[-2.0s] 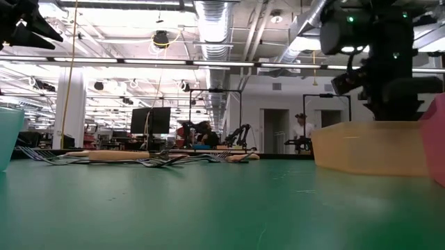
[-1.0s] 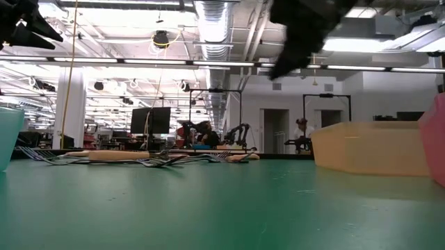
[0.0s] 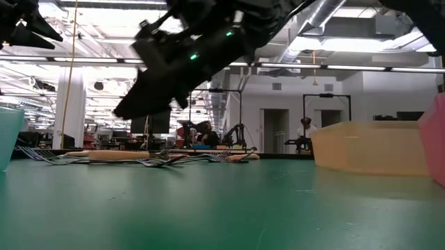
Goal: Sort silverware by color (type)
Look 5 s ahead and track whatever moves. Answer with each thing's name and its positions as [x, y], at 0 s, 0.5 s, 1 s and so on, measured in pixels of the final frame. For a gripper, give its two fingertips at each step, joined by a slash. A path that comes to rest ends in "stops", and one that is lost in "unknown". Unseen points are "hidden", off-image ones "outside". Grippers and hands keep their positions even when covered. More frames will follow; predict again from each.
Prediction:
black metal fork: [159, 162] [159, 162] [159, 162] [159, 162] [159, 162] [159, 162] [159, 162] [169, 141] [185, 82] [218, 39] [221, 1]
iridescent metal fork: [72, 160] [72, 160] [72, 160] [72, 160] [72, 160] [72, 160] [74, 160] [101, 156] [108, 152] [113, 153] [113, 153]
robot's right gripper: [113, 117]/[120, 119] [125, 150]/[132, 149] [131, 154]/[138, 153] [133, 161]/[140, 160] [123, 147]/[131, 147] [123, 168]/[131, 167] [139, 177]/[140, 177] [141, 141]/[142, 141] [155, 75]/[156, 75] [187, 38]/[188, 38] outside

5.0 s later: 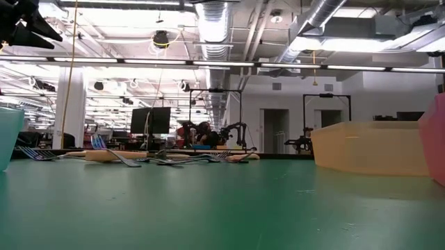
black metal fork: [221, 1] [314, 8] hidden hidden hidden hidden hidden hidden hidden hidden hidden
robot's right gripper: outside outside outside outside outside outside outside outside outside outside [377, 15]/[376, 25]

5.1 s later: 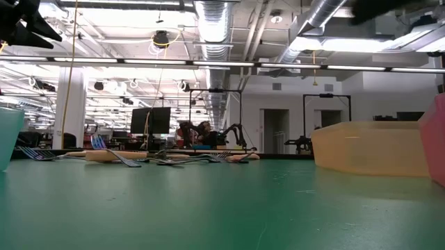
wooden-handled fork: [191, 157] [191, 157] [191, 157] [191, 157] [191, 157] [191, 157] [192, 157] [194, 156] [191, 154] [167, 120] [86, 41]
robot's right gripper: [344, 18]/[346, 25] outside/[226, 6] [142, 23]/[149, 30] [165, 89]/[172, 91] [170, 121]/[177, 121] [177, 146]/[183, 145] [189, 155]/[197, 154] [202, 159]/[206, 158] [202, 157]/[202, 157] [174, 124]/[174, 124] [103, 55]/[103, 55]

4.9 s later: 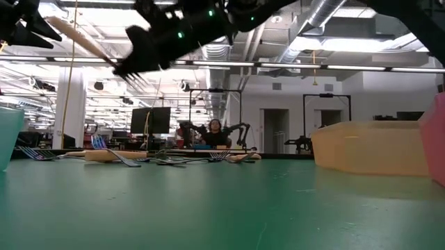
wooden-handled fork: [96, 51] [46, 0] hidden hidden hidden hidden hidden hidden hidden hidden hidden
robot's right gripper: [114, 71]/[115, 71] outside outside outside outside outside outside outside outside outside outside

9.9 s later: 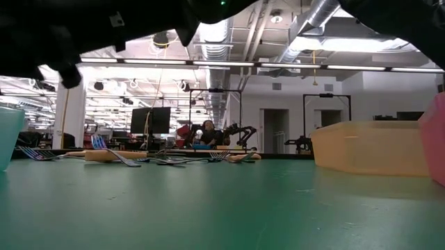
robot's right gripper: outside outside outside outside outside outside outside outside outside outside [122, 62]/[126, 61]

